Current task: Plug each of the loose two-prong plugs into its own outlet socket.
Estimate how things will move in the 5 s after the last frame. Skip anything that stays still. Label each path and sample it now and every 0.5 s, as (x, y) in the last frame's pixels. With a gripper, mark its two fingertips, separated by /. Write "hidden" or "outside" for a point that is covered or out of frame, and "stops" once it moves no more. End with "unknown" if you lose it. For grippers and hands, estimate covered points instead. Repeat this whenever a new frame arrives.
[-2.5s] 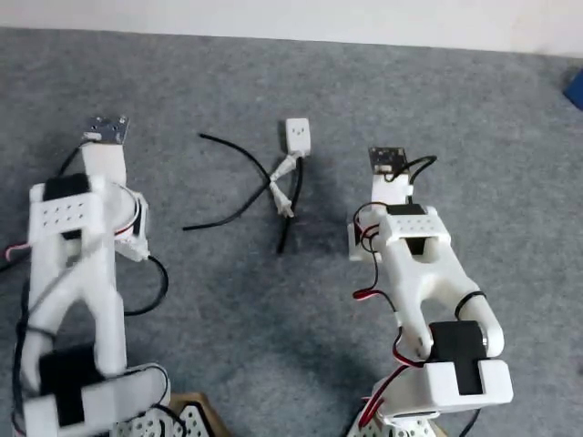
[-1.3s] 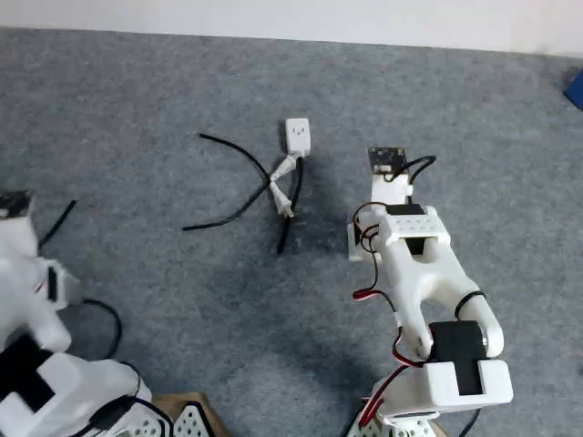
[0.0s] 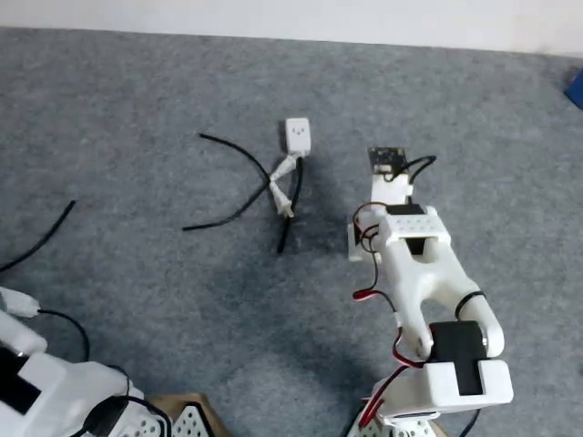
white outlet socket with black cord: (36, 312) (35, 317) (32, 328) (39, 338) (59, 346) (53, 337) (47, 327) (42, 323) stops
left gripper: outside (17, 303)/(1, 318) (15, 315)/(0, 332) (30, 327)/(9, 344) (69, 342)/(32, 359) (57, 324)/(25, 345) (45, 307)/(19, 331) (39, 300)/(14, 324) (32, 298)/(11, 323) stops

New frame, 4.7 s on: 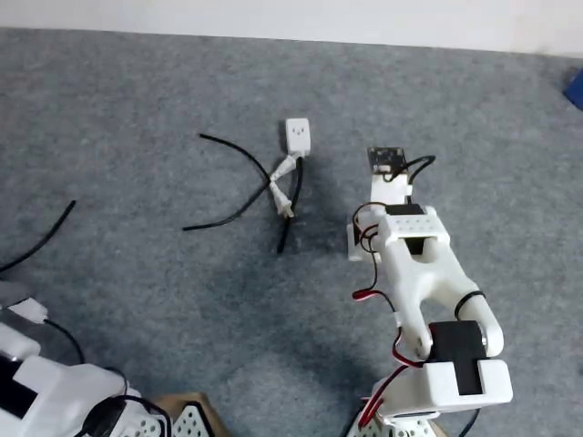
left gripper: (28, 292)/(7, 320) (34, 296)/(10, 323) (30, 296)/(7, 324) (22, 295)/(3, 324) (22, 309)/(2, 329) (20, 324)/(2, 335) (53, 311)/(25, 332) (87, 299)/(51, 328) (123, 299)/(77, 300) (108, 300)/(66, 310) outside

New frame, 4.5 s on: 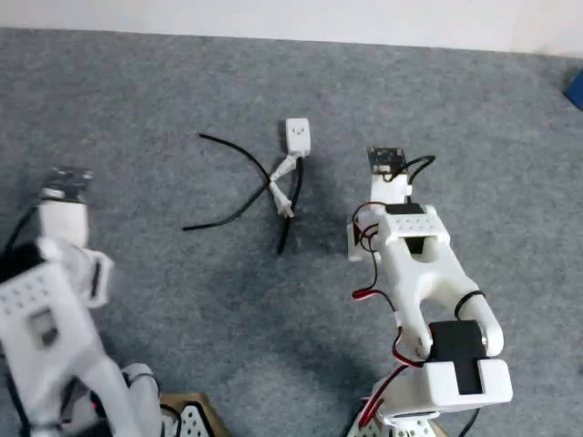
white outlet socket with black cord: hidden hidden hidden (35, 361) (27, 363) (27, 363) (27, 363) (26, 363) (24, 362) (33, 350) (59, 320)
left gripper: (108, 300)/(66, 310) outside outside outside outside outside outside outside outside (21, 357)/(12, 339) (46, 326)/(36, 309)

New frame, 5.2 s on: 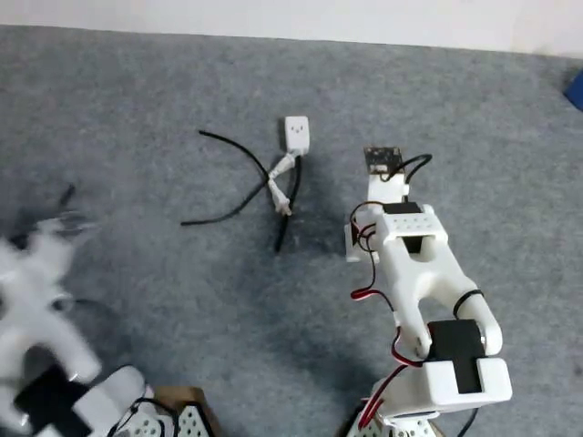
white outlet socket with black cord: (69, 308) (82, 308) (108, 308) (180, 307) (253, 305) (277, 306) (269, 310) (261, 313) (261, 313) (264, 297) (275, 232)
left gripper: (56, 314)/(46, 297) (70, 314)/(58, 297) (94, 314)/(82, 296) (165, 313)/(155, 295) (236, 312)/(228, 293) (257, 315)/(250, 296) (246, 321)/(239, 301) (235, 327)/(228, 307) (231, 337)/(225, 307) (237, 313)/(231, 293) (249, 256)/(240, 233)

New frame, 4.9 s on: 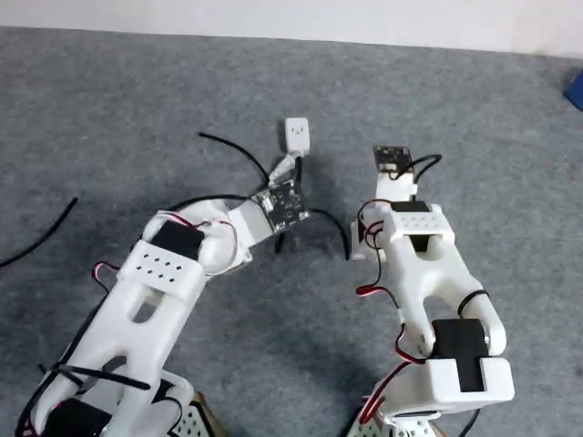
white outlet socket with black cord: (275, 226) (272, 256) (272, 256) (272, 256) (277, 266) (289, 290) (293, 300) (293, 300) (293, 300) (301, 308) (263, 301)
left gripper: (253, 245)/(242, 227) (233, 299)/(231, 259) (208, 275)/(174, 259) (192, 256)/(146, 262) (185, 250)/(139, 262) (186, 250)/(140, 262) (188, 251)/(142, 262) stops
right gripper: (375, 242)/(390, 242) (375, 242)/(390, 242) (341, 231)/(356, 228) (281, 223)/(296, 217) (275, 247)/(289, 240) (292, 270)/(306, 262) (291, 294)/(305, 284) (278, 319)/(292, 306) (274, 330)/(291, 313) (302, 333)/(320, 320) (274, 338)/(289, 323)

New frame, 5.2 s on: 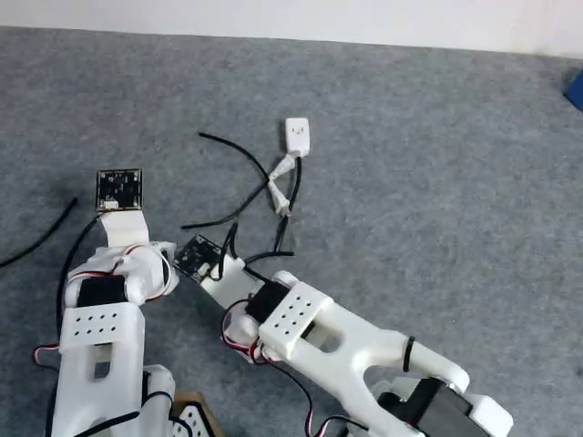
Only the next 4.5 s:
white outlet socket with black cord: (248, 299) (231, 311) (228, 316) (234, 317) (249, 330) (263, 343) (272, 350) (273, 347) (275, 344) (272, 333)
left gripper: (191, 252)/(146, 262) (192, 250)/(146, 262) (192, 251)/(146, 262) (193, 253)/(146, 263) (194, 258)/(149, 264) (196, 263)/(151, 264) (196, 266)/(153, 264) (194, 267)/(154, 264) (192, 267)/(155, 265) (195, 273)/(158, 267)
right gripper: (262, 341)/(277, 325) (254, 358)/(266, 339) (255, 359)/(266, 340) (271, 353)/(276, 332) (280, 345)/(284, 324) (288, 337)/(291, 315) (294, 335)/(297, 312) (297, 342)/(298, 320) (300, 349)/(300, 327) (300, 337)/(296, 316)

